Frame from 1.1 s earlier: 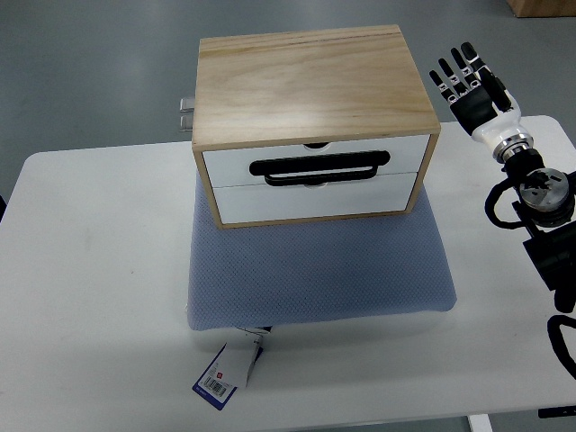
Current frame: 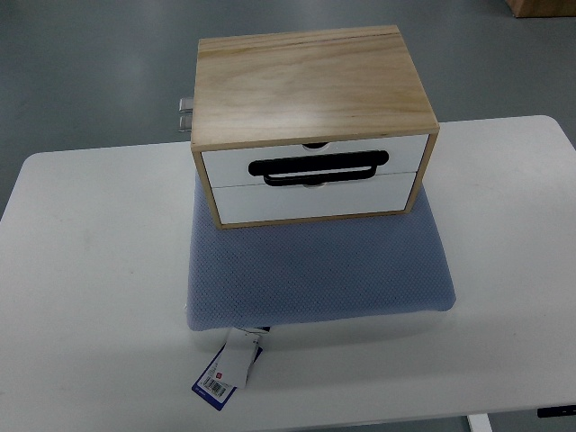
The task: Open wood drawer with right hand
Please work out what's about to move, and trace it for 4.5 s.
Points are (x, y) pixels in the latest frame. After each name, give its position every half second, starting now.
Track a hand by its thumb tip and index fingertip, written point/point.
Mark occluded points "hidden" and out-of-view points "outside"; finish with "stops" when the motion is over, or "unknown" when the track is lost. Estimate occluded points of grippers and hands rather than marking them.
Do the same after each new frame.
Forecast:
white-fronted wooden drawer with black handle: (315, 157) (315, 157) (315, 157) (315, 157) (315, 157) (316, 163) (317, 174) (319, 184) stops
right robot hand: outside (228, 139)/(176, 53) (257, 205)/(210, 136) (294, 220)/(246, 161) (322, 222)/(279, 162) (337, 237)/(291, 180) (340, 266)/(283, 213) (341, 300)/(271, 250) (312, 199)/(243, 136) outside

